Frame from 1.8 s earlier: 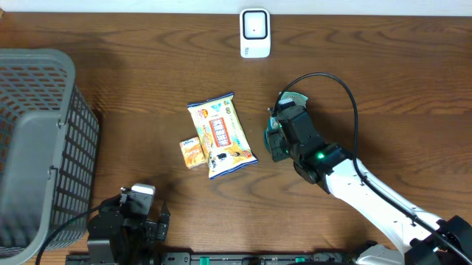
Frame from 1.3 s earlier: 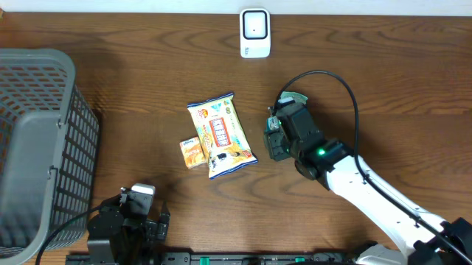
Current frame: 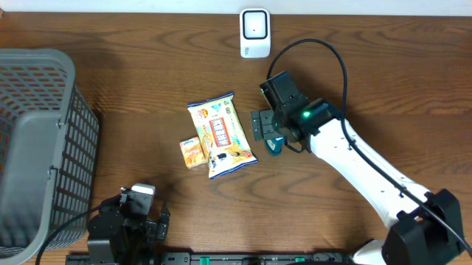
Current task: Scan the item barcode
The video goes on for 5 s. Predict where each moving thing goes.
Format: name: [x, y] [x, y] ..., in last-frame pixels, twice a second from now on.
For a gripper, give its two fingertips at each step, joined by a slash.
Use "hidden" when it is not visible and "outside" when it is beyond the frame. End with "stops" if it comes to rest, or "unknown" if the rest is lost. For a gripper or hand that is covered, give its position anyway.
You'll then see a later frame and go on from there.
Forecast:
teal mouthwash bottle: [274, 135] [274, 136] [273, 136] [270, 133] [264, 131] [260, 129] [271, 122] [282, 99] [276, 62] [269, 25] [266, 10]
robot's right gripper: [256, 124]/[289, 118] [261, 126]/[279, 122] [266, 125]/[276, 124] [265, 123]/[276, 121] [263, 116]/[270, 115] [265, 114]/[266, 113] [271, 108]/[279, 106] [285, 86]/[296, 84] [289, 59]/[300, 57] [269, 14]/[279, 9] [245, 1]/outside

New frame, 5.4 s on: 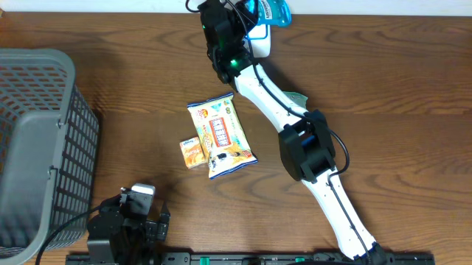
teal mouthwash bottle: [265, 10] [267, 25] [282, 29] [326, 31] [394, 70] [447, 112] [463, 132] stops
robot's right gripper: [249, 4]/outside [249, 18]/[254, 13] [267, 18]/[272, 14] [318, 16]/[323, 13] [396, 50]/[402, 45] [463, 99]/outside [454, 104]/outside [433, 74]/[468, 91] [361, 39]/[395, 58] [321, 71]/[328, 72] [309, 99]/[309, 99]

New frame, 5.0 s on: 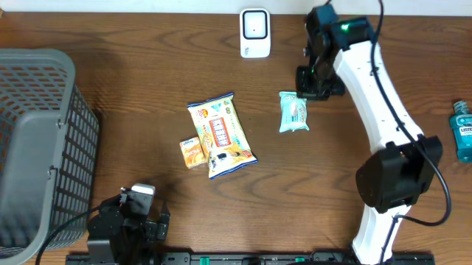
light teal wipes packet: [294, 111] [294, 111] [294, 111] [294, 111] [292, 111] [273, 117] [243, 125] [239, 120] [248, 113] [244, 122] [246, 133]
robot's right gripper: [309, 99]/[309, 99] [302, 111]/[317, 113] [283, 104]/[302, 104] [275, 105]/[293, 103] [282, 110]/[294, 109] [278, 114]/[278, 114] [235, 119]/[235, 119] [233, 115]/[233, 115] [251, 105]/[251, 105] [243, 118]/[243, 118] [234, 130]/[234, 130]

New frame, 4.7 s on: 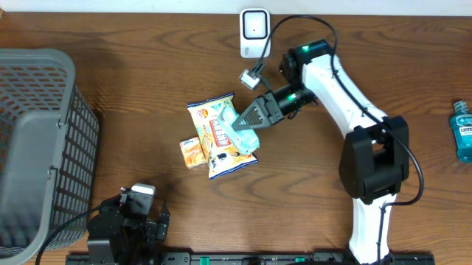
light teal wipes packet: [238, 130] [251, 135] [264, 140] [273, 135] [269, 87] [266, 59] hidden hidden hidden hidden [388, 89]
robot's right gripper: [234, 127]/[234, 127] [235, 133]/[235, 133] [245, 143]/[245, 143] [277, 132]/[277, 132] [274, 67]/[274, 67] [266, 52]/[266, 52] [256, 36]/[256, 36] [273, 39]/[273, 39] [281, 49]/[281, 49] [332, 69]/[332, 69] [404, 91]/[404, 91]

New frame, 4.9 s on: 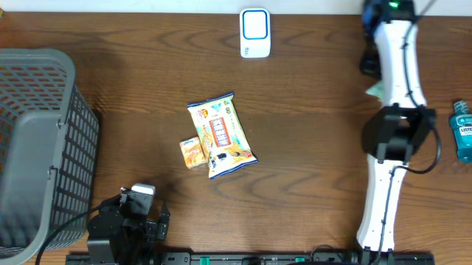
light teal wipes packet: [385, 85] [400, 102] [416, 118] [431, 134] stops
robot's right gripper: [392, 83]/[392, 83] [453, 114]/[453, 114] [433, 102]/[462, 124] [392, 38]/[428, 62] [257, 65]/[295, 63] [208, 128]/[237, 114] [207, 139]/[228, 125] [209, 145]/[236, 129] [210, 145]/[235, 132] [227, 141]/[229, 140] [211, 159]/[211, 159]

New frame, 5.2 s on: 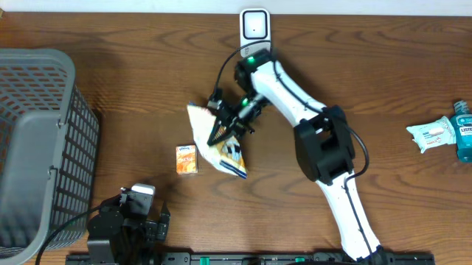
yellow snack bag with blue edges: [218, 140] [212, 133] [205, 126] [204, 115] [227, 101] [252, 120] [274, 119] [276, 111] [273, 97] [271, 79] [263, 58]
robot's right gripper: [210, 144]/[210, 144] [204, 130]/[204, 130] [200, 127]/[200, 127] [198, 123]/[197, 123] [224, 113]/[224, 113] [250, 130]/[250, 130] [268, 122]/[269, 122] [277, 121]/[278, 121] [256, 92]/[256, 92] [272, 80]/[272, 81] [256, 49]/[257, 49]

